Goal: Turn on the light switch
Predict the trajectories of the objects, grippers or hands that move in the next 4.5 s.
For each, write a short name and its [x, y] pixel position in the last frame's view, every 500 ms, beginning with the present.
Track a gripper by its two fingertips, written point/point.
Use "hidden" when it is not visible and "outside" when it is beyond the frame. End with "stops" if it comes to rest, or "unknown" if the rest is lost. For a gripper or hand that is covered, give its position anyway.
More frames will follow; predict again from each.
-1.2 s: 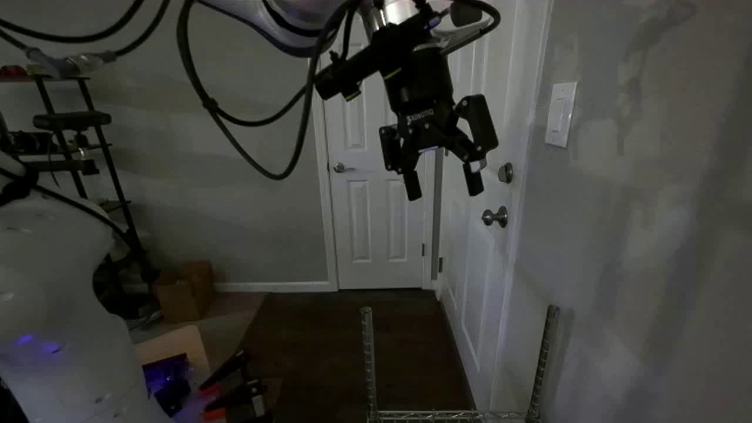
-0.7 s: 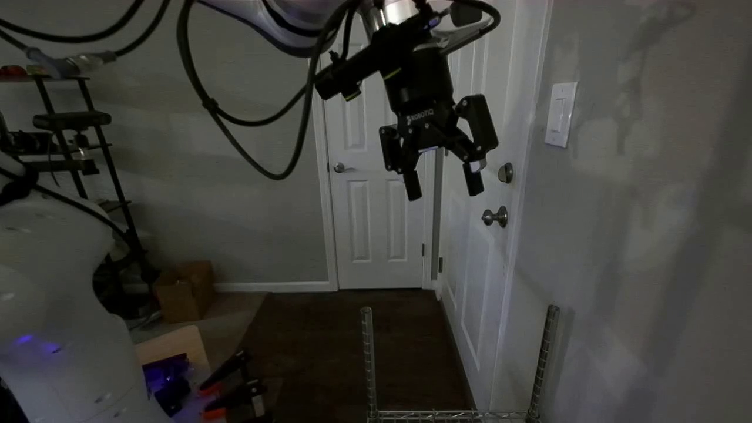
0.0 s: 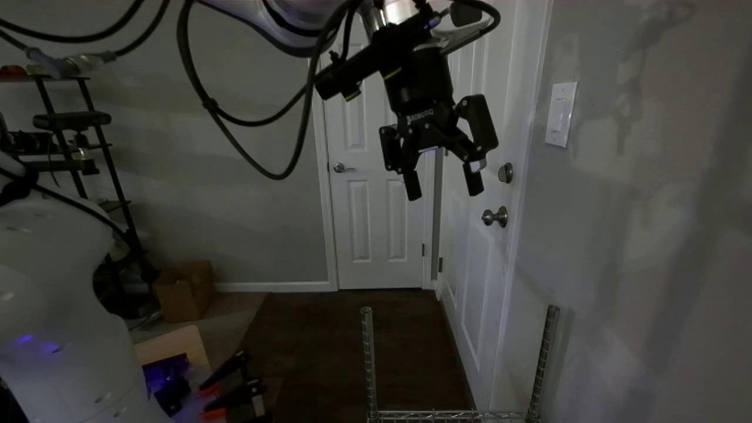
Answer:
black robot gripper: [416, 199]/[476, 194] [429, 194]/[485, 189] [461, 185]/[503, 180] [484, 174]/[498, 172] [505, 169]/[508, 168] [528, 162]/[531, 160] [540, 151]/[543, 149] [544, 137]/[547, 134] [548, 124]/[550, 120] [554, 115]/[557, 111]

